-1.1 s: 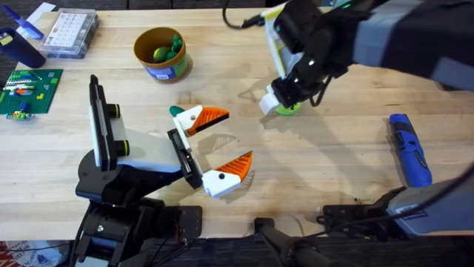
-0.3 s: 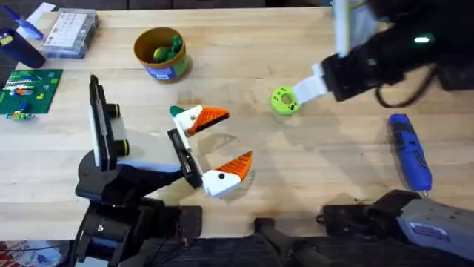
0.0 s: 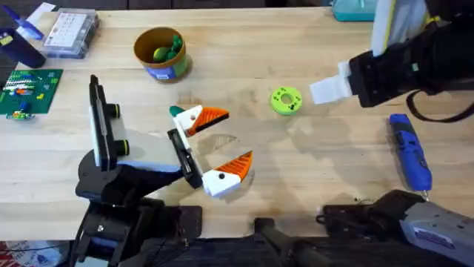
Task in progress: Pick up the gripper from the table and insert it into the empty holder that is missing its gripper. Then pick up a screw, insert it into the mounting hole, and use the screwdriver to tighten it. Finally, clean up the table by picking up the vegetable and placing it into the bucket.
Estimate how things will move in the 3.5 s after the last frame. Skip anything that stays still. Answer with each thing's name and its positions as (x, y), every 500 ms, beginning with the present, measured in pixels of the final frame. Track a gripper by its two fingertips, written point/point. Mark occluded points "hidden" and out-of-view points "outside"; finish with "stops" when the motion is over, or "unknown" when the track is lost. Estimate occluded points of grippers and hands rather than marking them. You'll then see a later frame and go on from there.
robot's right gripper: (315, 93)/(346, 82) (304, 106)/(332, 99) (289, 108)/(313, 101) (281, 113)/(303, 106) (280, 110)/(296, 105) (287, 109)/(293, 107) (289, 108)/(289, 108) (291, 99)/(291, 99)

